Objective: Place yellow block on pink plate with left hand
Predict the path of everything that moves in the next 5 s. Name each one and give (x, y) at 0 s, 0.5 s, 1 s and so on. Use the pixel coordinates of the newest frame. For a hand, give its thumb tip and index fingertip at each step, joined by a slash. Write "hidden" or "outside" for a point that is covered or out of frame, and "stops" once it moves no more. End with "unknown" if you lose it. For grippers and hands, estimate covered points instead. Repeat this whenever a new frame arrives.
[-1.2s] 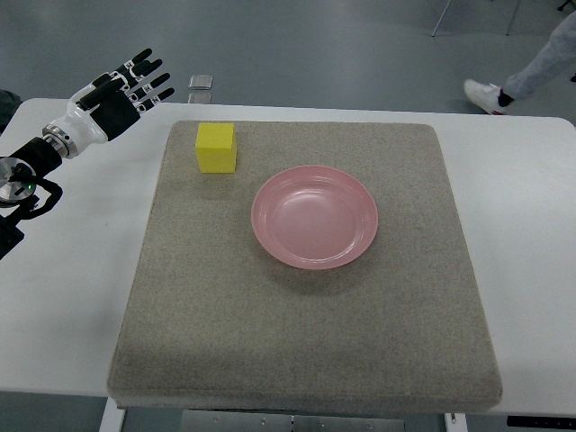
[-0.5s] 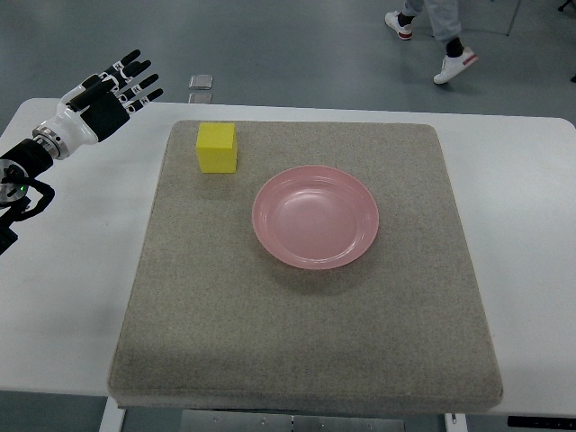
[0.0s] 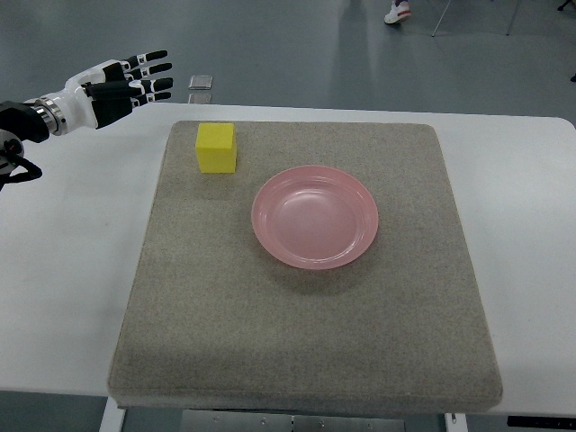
yellow block: (216, 148) (216, 148) (216, 148) (216, 148) (216, 148) (217, 149) (245, 165) (272, 180) (297, 196) (304, 208) (305, 213)
black and white robot hand: (141, 92)/(167, 53) (192, 122)/(206, 67) (200, 161)/(232, 103) (203, 169)/(235, 117) (207, 170)/(236, 125) (213, 171)/(239, 133) (238, 185)/(270, 149) (264, 200)/(300, 166) (287, 215)/(327, 183) (294, 226)/(334, 195) (287, 210)/(328, 164)

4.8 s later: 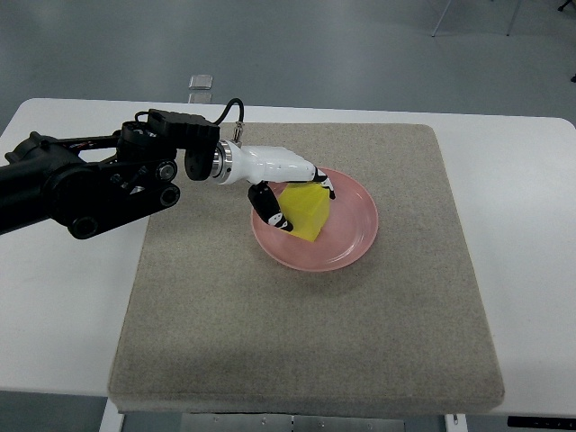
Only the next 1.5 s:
black and white robot hand: (292, 229)/(334, 198) (279, 181)/(319, 112) (229, 111)/(233, 50) (194, 72)/(184, 32)

